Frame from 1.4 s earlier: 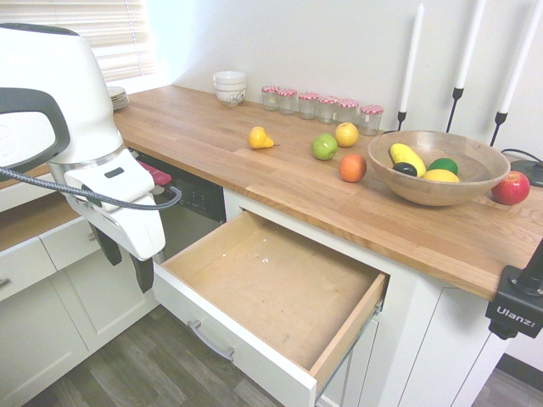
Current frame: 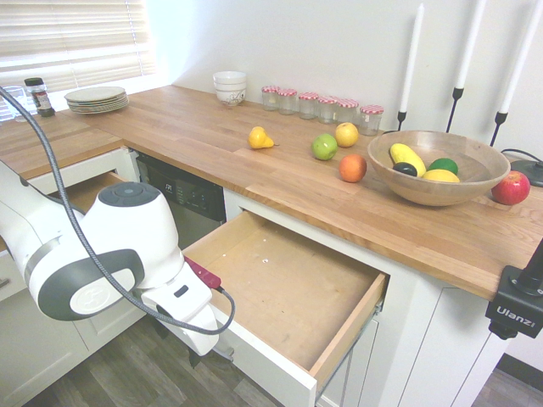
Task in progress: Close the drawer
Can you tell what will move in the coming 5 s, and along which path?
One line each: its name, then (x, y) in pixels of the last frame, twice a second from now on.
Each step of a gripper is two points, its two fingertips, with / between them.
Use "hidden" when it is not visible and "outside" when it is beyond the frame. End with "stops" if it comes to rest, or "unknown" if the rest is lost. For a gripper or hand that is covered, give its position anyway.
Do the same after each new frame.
white wooden drawer with metal handle: (270, 296) (270, 296) (270, 296) (270, 296) (271, 295) (279, 287) (291, 276) (306, 260) (316, 250) (322, 244) (324, 242)
robot gripper: (163, 337)/(193, 367) (178, 354)/(209, 379) (185, 355)/(209, 375) (192, 357)/(204, 367) (202, 360)/(205, 362) (214, 344)/(217, 346) (231, 324)/(234, 326) (250, 298)/(254, 301) (264, 280)/(268, 283) (272, 270)/(276, 272) (274, 267)/(277, 268)

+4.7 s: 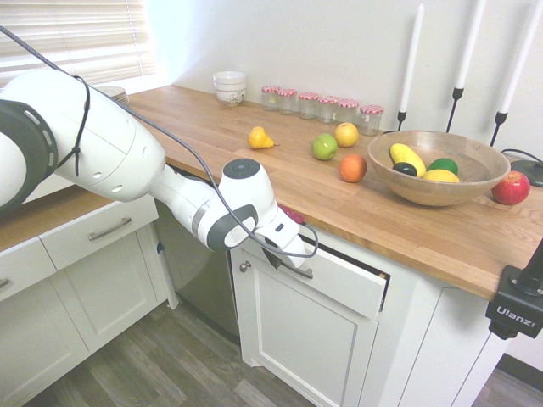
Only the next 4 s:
robot gripper: (274, 267)/(277, 269) (274, 267)/(277, 268) (275, 264)/(279, 265) (282, 250)/(285, 252) (264, 271)/(268, 272) (247, 292)/(250, 294) (236, 320)/(240, 322) (234, 320)/(238, 321) (231, 315)/(235, 317)

